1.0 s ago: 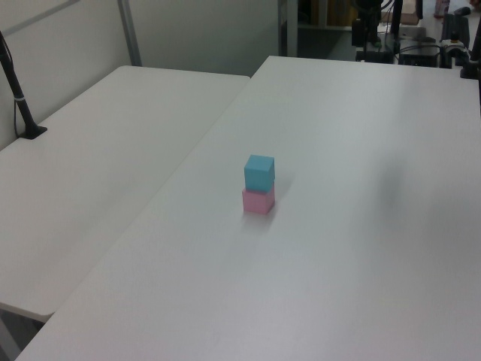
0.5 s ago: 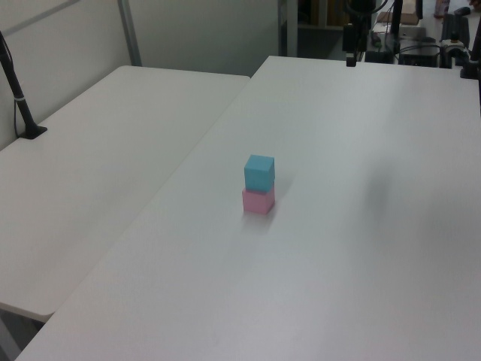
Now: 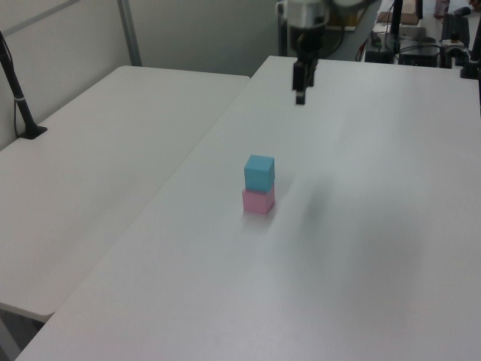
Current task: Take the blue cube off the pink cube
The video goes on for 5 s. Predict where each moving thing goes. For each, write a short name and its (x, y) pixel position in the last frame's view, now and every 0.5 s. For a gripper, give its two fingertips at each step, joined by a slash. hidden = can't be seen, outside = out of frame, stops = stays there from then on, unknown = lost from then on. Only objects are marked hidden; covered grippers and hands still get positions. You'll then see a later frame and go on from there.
blue cube: (259, 173) (259, 173) (259, 173) (256, 169) (285, 122) (288, 139) (283, 146) stops
gripper: (309, 87)/(301, 103) (271, 140)/(262, 159) (267, 151)/(258, 171) (261, 162)/(254, 176) (287, 109)/(281, 120) (294, 133)/(290, 144) (288, 138)/(282, 151) (306, 87)/(295, 103) (367, 40)/(357, 55) (370, 41)/(362, 56) (370, 42)/(362, 57)

